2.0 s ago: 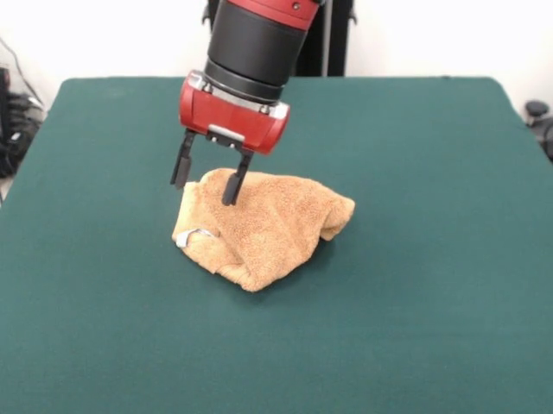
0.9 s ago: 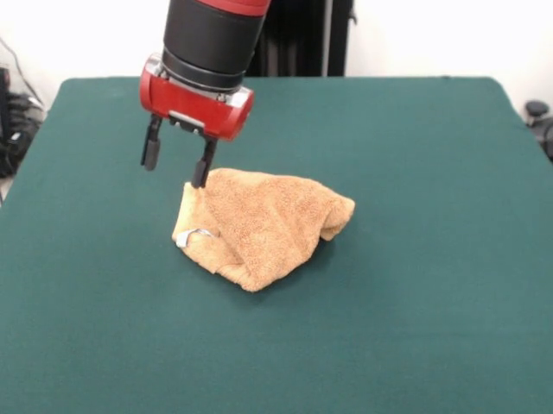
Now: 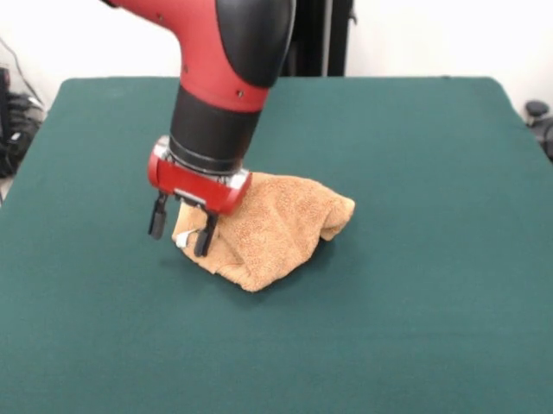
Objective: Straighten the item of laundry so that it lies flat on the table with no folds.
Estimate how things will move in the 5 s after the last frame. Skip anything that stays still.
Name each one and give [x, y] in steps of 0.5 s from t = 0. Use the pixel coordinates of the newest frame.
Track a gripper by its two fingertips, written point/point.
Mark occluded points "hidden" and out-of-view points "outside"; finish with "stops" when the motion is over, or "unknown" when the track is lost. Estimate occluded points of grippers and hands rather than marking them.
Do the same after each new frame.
orange towel: [257, 224] [256, 226] [256, 226] [257, 225] [257, 225] [257, 225] [257, 225] [262, 222] [276, 212] stops
gripper: [192, 253]/[159, 239] [190, 265]/[158, 250] [190, 265]/[159, 250] [192, 257]/[162, 242] [179, 245]/[149, 229] [184, 251]/[155, 235] [203, 260]/[174, 245] [212, 252]/[183, 237] [230, 236]/[202, 222] stops

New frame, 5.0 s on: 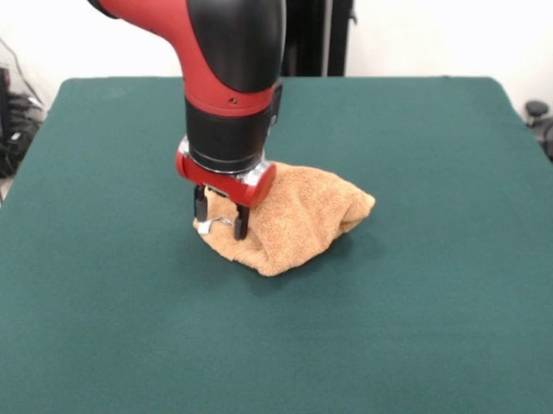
orange towel: [278, 213] [276, 214] [276, 214] [277, 213] [277, 213] [280, 210] [298, 189] [308, 174] [330, 158] [373, 133] [402, 136]
gripper: [232, 237]/[204, 222] [228, 243]/[200, 227] [227, 244]/[200, 227] [217, 238]/[216, 237] [217, 238]/[216, 238] [220, 223]/[219, 223] [223, 173]/[223, 172] [250, 116]/[249, 115] [318, 76]/[317, 76] [394, 20]/[393, 19] outside

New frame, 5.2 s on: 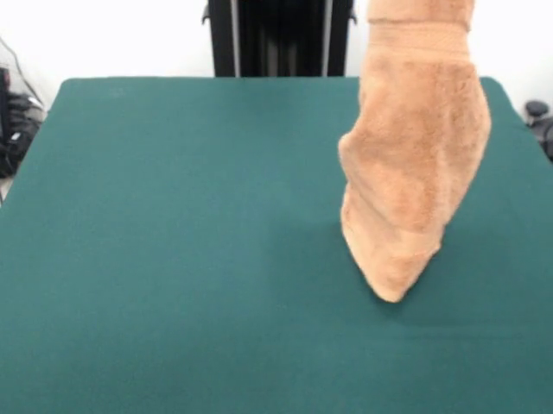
orange towel: [413, 138] [451, 115] [486, 89] [526, 104] [546, 149] [546, 205] [511, 215] [448, 204] [342, 180] [223, 162] [167, 169]
gripper: outside outside outside outside outside outside [545, 44]/[545, 43] [371, 101]/[371, 100] [262, 47]/[262, 47] outside outside

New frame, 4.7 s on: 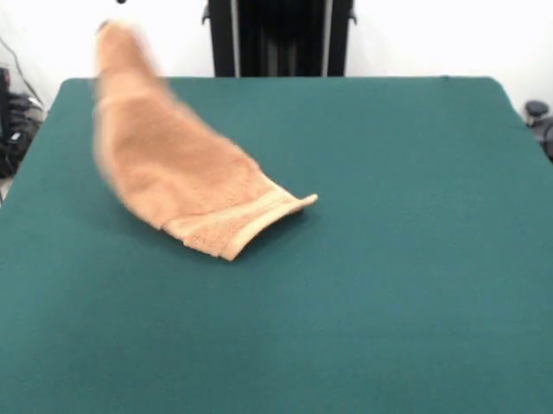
orange towel: [177, 163] [160, 173] [154, 177] stops
gripper: outside outside [135, 10]/outside [138, 67]/[135, 51] [175, 109]/[167, 92] [205, 132]/[197, 114] [233, 164]/[226, 146] [254, 201]/[246, 179] [270, 214]/[262, 192] [292, 178]/[280, 153] [297, 168]/[283, 143]

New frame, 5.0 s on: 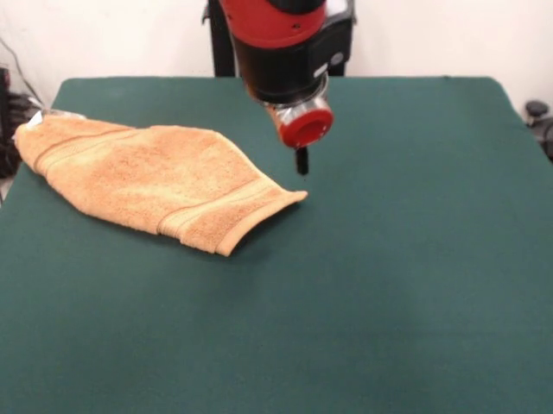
gripper: [294, 175]/[280, 150] [261, 239]/[249, 216] [244, 263]/[233, 241] [256, 226]/[245, 203] [259, 186]/[247, 164] [257, 191]/[246, 170] [243, 199]/[235, 178] [247, 216]/[241, 197] [249, 215]/[245, 197] [254, 206]/[254, 206] [254, 206]/[254, 206]

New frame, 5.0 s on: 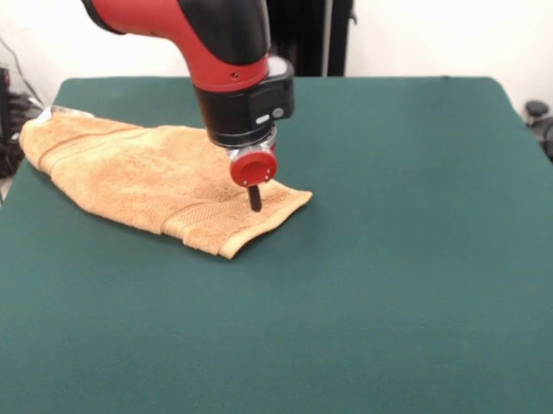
orange towel: [159, 177] [159, 177] [159, 177] [159, 177] [159, 177] [159, 177] [159, 177] [160, 177] [169, 175] [179, 173] [185, 171]
gripper: [254, 206]/[254, 206] [272, 187]/[272, 187] [311, 126]/[311, 126] [304, 127]/[294, 113] [251, 180]/[244, 162] [230, 212]/[227, 195] [229, 213]/[228, 195] [231, 213]/[229, 195] [243, 209]/[241, 191] [262, 207]/[258, 189] [262, 198]/[261, 193]

